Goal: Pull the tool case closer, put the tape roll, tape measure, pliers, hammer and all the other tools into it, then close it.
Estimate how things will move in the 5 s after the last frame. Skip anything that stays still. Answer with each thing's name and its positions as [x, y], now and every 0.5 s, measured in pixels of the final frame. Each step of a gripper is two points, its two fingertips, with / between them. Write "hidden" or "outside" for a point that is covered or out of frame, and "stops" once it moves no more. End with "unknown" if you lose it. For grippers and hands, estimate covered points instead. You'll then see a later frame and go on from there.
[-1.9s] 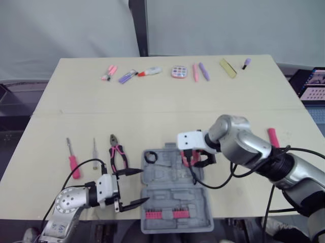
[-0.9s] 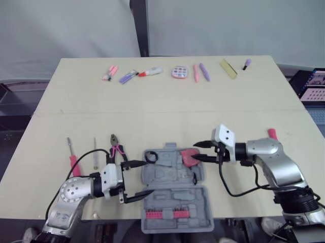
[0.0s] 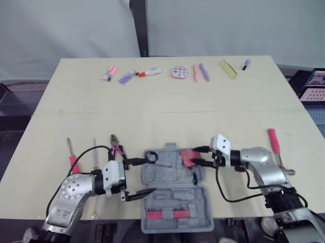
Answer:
pink and black pliers: [118, 153] [118, 153] [118, 153] [118, 153] [118, 153] [121, 152] [123, 151] stops
left gripper: [150, 160]/[157, 189] [150, 160]/[157, 189] [150, 160]/[157, 189] [151, 160]/[157, 188] [151, 160]/[158, 187] [138, 164]/[149, 186] [123, 170]/[137, 188] [120, 175]/[131, 193] [121, 174]/[132, 193] [122, 171]/[134, 189] [109, 158]/[129, 165]
right gripper: [191, 149]/[189, 159] [191, 150]/[189, 161] [191, 151]/[189, 162] [191, 151]/[188, 161] [191, 151]/[188, 161] [213, 169]/[207, 178] [228, 187]/[222, 197] [227, 190]/[222, 200] [230, 191]/[223, 202] [232, 191]/[225, 203] [237, 183]/[227, 202]

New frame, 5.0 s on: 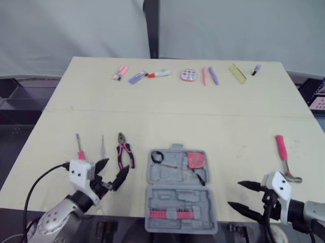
pink and black pliers: [125, 151] [124, 151] [124, 151] [125, 151] [125, 151] [131, 142] [136, 133] [158, 152] [163, 160] [168, 168] [172, 173]
left gripper: [109, 158]/[129, 165] [98, 140]/[126, 135] [97, 152]/[127, 146] [104, 153]/[133, 148] [110, 153]/[132, 149] [120, 141]/[138, 140] [130, 129]/[143, 131] [159, 144]/[166, 156] [165, 152]/[169, 165] [171, 160]/[172, 174] [175, 165]/[174, 179]
right gripper: [237, 183]/[227, 202] [241, 182]/[231, 201] [244, 183]/[233, 202] [244, 180]/[232, 199] [243, 180]/[231, 199] [241, 176]/[229, 195] [238, 171]/[227, 190] [228, 166]/[218, 188] [211, 164]/[203, 188] [194, 162]/[188, 188] [181, 160]/[176, 186]

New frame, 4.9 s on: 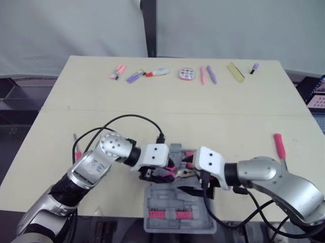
left gripper: [175, 165]/[174, 179] [175, 165]/[175, 179] [175, 166]/[174, 180] [175, 161]/[174, 182] [164, 147]/[165, 175] [141, 152]/[144, 181] [130, 168]/[133, 198] [128, 174]/[131, 204] [126, 178]/[131, 208] stops
right gripper: [182, 160]/[177, 187] [178, 160]/[174, 183] [176, 167]/[175, 180] [177, 169]/[176, 180] [180, 169]/[179, 179] [186, 163]/[185, 174] [185, 164]/[184, 174] [181, 165]/[181, 176] [178, 167]/[178, 177] [176, 166]/[177, 177] [176, 161]/[177, 178]

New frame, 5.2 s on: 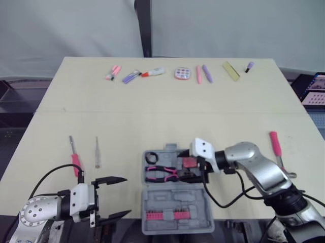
left gripper: [127, 180]/[132, 210] [131, 177]/[135, 208] [132, 178]/[135, 209] [132, 178]/[135, 208] [133, 177]/[137, 208] [134, 177]/[138, 207] [134, 177]/[139, 207] [134, 171]/[143, 196] [128, 175]/[138, 198] [122, 181]/[133, 202] [118, 182]/[129, 199]
right gripper: [177, 156]/[178, 179] [173, 169]/[173, 172] [168, 173]/[168, 176] [168, 175]/[168, 177] [167, 176]/[167, 178] [167, 177]/[167, 180] [166, 178]/[166, 181] [176, 173]/[176, 175] [217, 181]/[216, 184] [235, 198]/[229, 208] [240, 202]/[228, 218]

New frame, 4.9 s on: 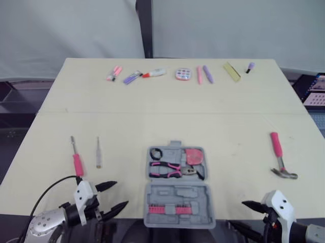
grey tool case: [178, 187] [179, 187] [179, 187] [179, 187] [180, 187] [180, 187] [180, 187] [180, 187] [179, 186] [179, 184] [179, 180]
left gripper: [117, 182]/[129, 201] [120, 183]/[127, 193] [123, 183]/[124, 185] [132, 178]/[133, 180] [140, 173]/[141, 175] [146, 171]/[147, 172] [143, 176]/[144, 177] [148, 179]/[149, 180] [152, 177]/[153, 179] [153, 177]/[154, 178] [153, 174]/[154, 175]
right gripper: [241, 202]/[228, 221] [234, 198]/[227, 208] [227, 194]/[226, 196] [223, 190]/[223, 191] [219, 185]/[219, 187] [215, 182]/[215, 183] [210, 182]/[210, 183] [208, 181]/[207, 183] [205, 181]/[204, 182] [205, 179]/[204, 181] [204, 174]/[204, 176]

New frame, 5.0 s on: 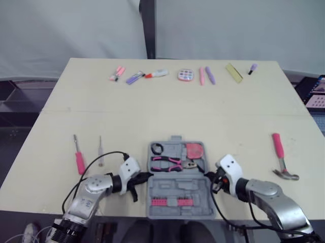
grey tool case: [179, 180] [177, 173] [176, 170] [176, 170] [176, 168] [176, 168] [177, 169] [178, 169] stops
pink tape measure: [194, 151] [193, 145] [191, 143] [191, 142] [192, 142] [193, 142] [193, 142] [195, 142] stops
pink and black pliers: [174, 164] [172, 157] [171, 155] [171, 154] [172, 153] [172, 153] [173, 153] [174, 153] stops
black tape roll: [157, 148] [157, 142] [155, 141] [156, 140] [156, 139] [157, 139] [158, 139] [159, 139] stops
left gripper: [153, 174]/[154, 175] [152, 166]/[153, 167] [151, 164]/[152, 166] [151, 163]/[152, 165] [151, 161]/[152, 163] [148, 160]/[149, 162] [141, 157]/[142, 159] [132, 160]/[133, 161] [121, 166]/[123, 167] [114, 171]/[127, 177] [112, 171]/[129, 181]
right gripper: [204, 174]/[204, 176] [202, 168]/[201, 169] [201, 165]/[200, 166] [201, 164]/[200, 166] [200, 164]/[200, 165] [201, 164]/[200, 165] [213, 166]/[212, 168] [221, 173]/[221, 174] [223, 181]/[222, 183] [230, 179]/[219, 188] [233, 179]/[217, 191]

